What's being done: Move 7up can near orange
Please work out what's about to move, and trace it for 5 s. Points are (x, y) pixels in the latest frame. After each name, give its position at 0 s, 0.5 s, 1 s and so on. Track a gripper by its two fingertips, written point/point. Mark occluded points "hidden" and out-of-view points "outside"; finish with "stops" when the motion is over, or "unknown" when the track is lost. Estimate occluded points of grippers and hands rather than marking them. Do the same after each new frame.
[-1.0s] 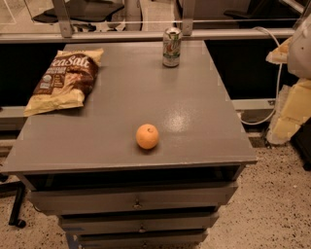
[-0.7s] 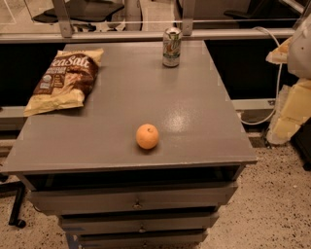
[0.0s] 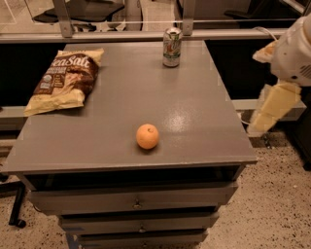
robot gripper with yellow fingers: (253, 133)/(254, 57) (222, 106)/(229, 42) (202, 84)/(213, 30) (189, 66)/(207, 22) (184, 53)/(208, 18) (177, 54)/(202, 24) (169, 56)/(190, 29) (163, 54)/(179, 32) (163, 51)/(173, 38) (165, 50)/(173, 40) (164, 52)/(173, 42)

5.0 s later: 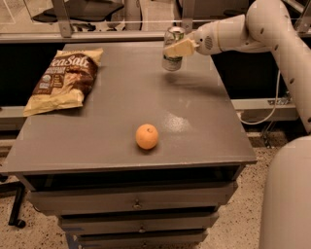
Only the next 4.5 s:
7up can: (173, 49) (180, 68) (184, 89) (182, 102) (179, 109) (177, 115) (179, 119) stops
robot gripper with yellow fingers: (164, 52)/(173, 42) (171, 73)/(179, 58) (175, 96)/(183, 77) (174, 112)/(181, 89) (172, 122)/(178, 97) (171, 128)/(177, 101) (173, 132)/(177, 105) (174, 137)/(177, 103) (178, 148)/(175, 95) (187, 154)/(182, 89)

